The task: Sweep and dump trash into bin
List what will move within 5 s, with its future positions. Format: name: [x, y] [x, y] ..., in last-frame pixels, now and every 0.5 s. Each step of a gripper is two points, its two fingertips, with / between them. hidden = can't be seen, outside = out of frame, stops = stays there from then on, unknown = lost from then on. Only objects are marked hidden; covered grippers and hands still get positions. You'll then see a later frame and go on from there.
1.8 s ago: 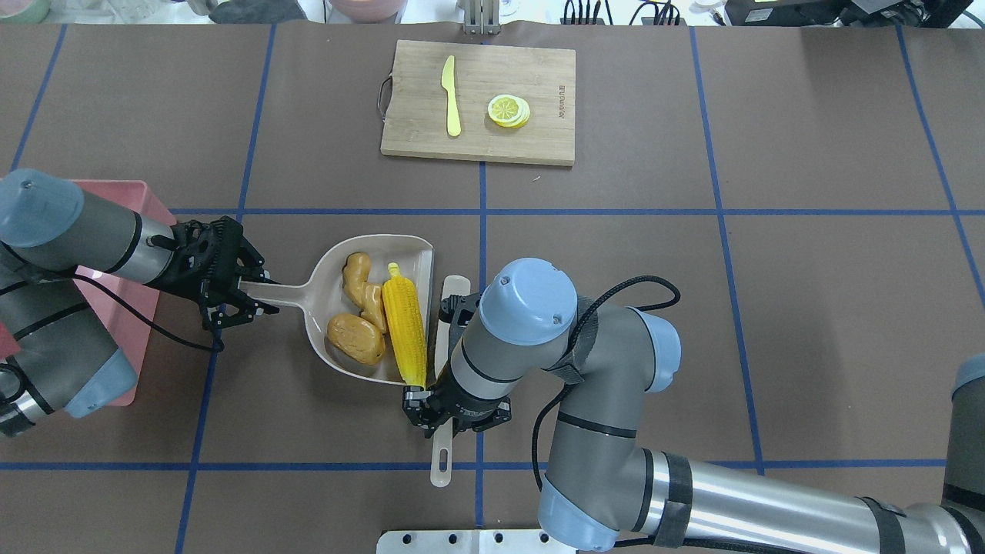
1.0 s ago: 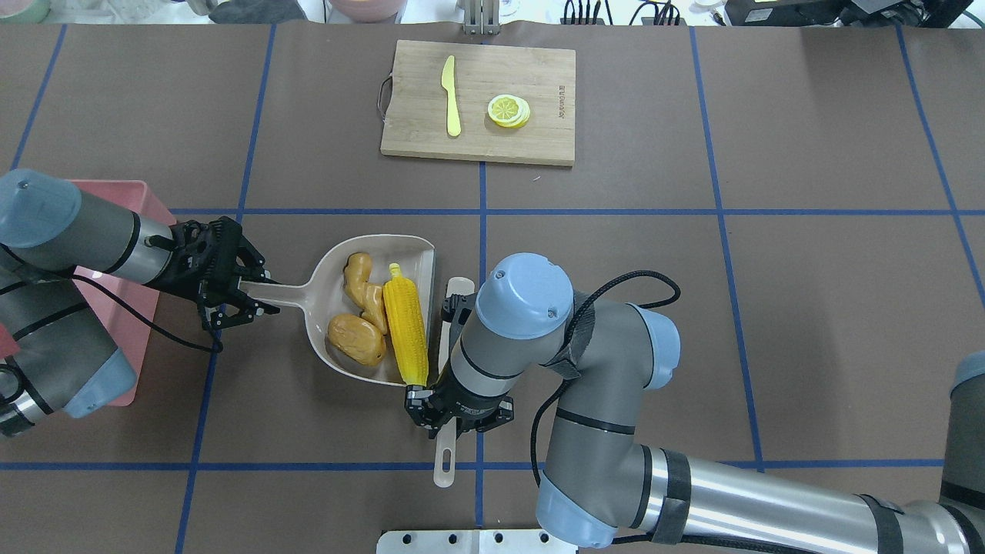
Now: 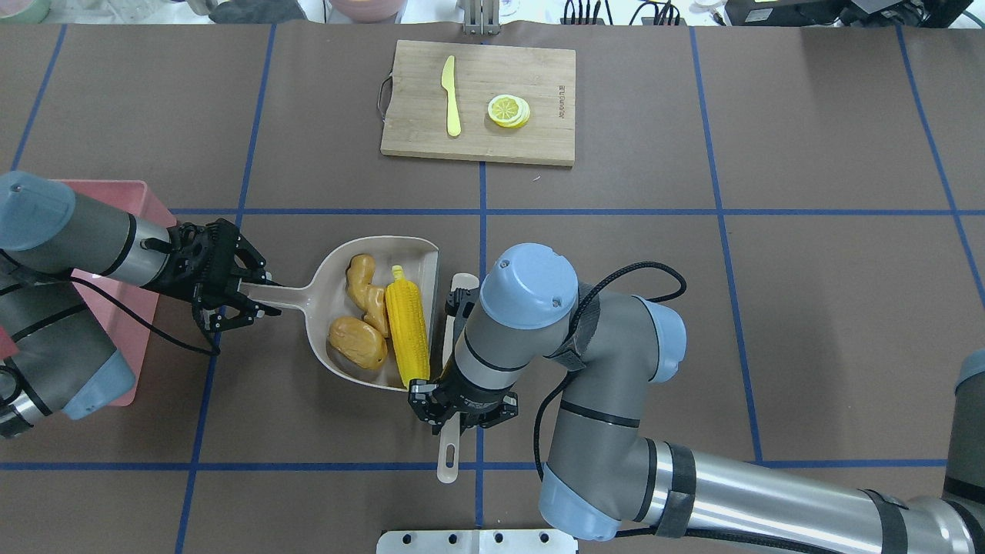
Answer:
white dustpan: [365, 309] [365, 309] [367, 316] [370, 324] [377, 326] [376, 317] [333, 306] [236, 302] [83, 261] [8, 251] [3, 249]
white hand brush with black bristles: [456, 368] [463, 366] [522, 369] [577, 369] [674, 310] [764, 273] [829, 274] [878, 275] [906, 268] [905, 269] [926, 291]
yellow corn cob: [408, 332] [408, 334] [410, 343] [413, 352] [421, 353] [420, 341] [379, 328] [284, 318] [135, 260] [27, 237] hidden
brown potato: [357, 343] [357, 343] [358, 350] [361, 358] [366, 362] [358, 355] [313, 350] [216, 352] [78, 316] [4, 299] hidden
tan ginger root: [368, 294] [368, 294] [370, 300] [372, 307] [378, 311] [375, 304] [332, 295] [236, 292] [87, 258] [4, 253] hidden
robot's left gripper: [280, 292]/[276, 311] [281, 291]/[276, 311] [281, 294]/[277, 314] [285, 305]/[279, 325] [290, 312]/[284, 332] [291, 311]/[285, 332] [255, 298]/[250, 320] [138, 314]/[135, 338] outside outside outside
robot's right gripper: [432, 431]/[450, 433] [444, 429]/[462, 431] [504, 437]/[522, 439] [566, 438]/[585, 439] [661, 384]/[679, 383] [781, 337]/[799, 334] [832, 350]/[849, 347] [877, 342]/[895, 342] [899, 333]/[916, 334] [899, 335]/[916, 336] [907, 346]/[923, 346]

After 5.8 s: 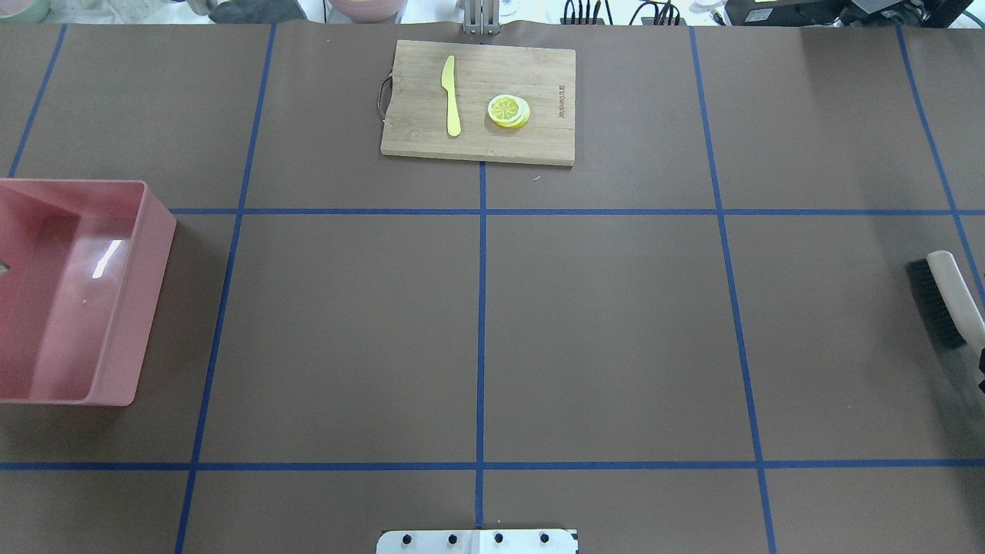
white dustpan: [0, 246] [0, 298] [0, 312] [0, 325] [0, 342] [0, 349] [0, 351] [2, 329] [21, 268] [136, 278] [242, 285]
yellow corn cob: hidden [0, 290] [0, 317] [5, 326] [61, 313] [99, 301] [112, 296] [112, 295] [112, 295] hidden [112, 295]
brown potato: hidden hidden hidden hidden [12, 346] [32, 334] [64, 313] [54, 323] hidden [52, 326] [52, 326]
tan ginger root: hidden hidden hidden hidden [0, 319] [24, 298] [62, 264] [60, 262] [60, 262] hidden [60, 262]
robot's left gripper: outside outside outside outside outside outside outside outside outside [21, 275]/[17, 301] [170, 267]/[164, 290]
robot's right gripper: [978, 394]/outside outside outside [983, 397]/outside [980, 392]/outside outside outside outside outside outside outside

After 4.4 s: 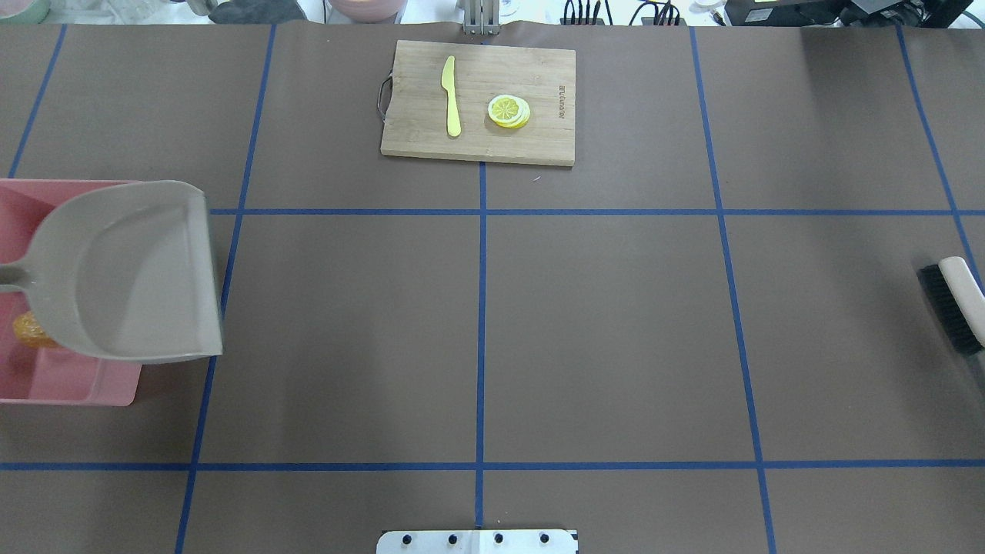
white dustpan: [115, 274] [213, 288] [334, 279] [354, 288] [373, 298] stops
robot's left gripper: outside [145, 272]/[139, 295] [238, 254]/[232, 275] [275, 265]/[269, 285] [289, 270]/[284, 290] [289, 271]/[283, 291] [288, 267]/[280, 295] [285, 246]/[269, 303] [213, 236]/[204, 296] [54, 201]/[76, 252] outside

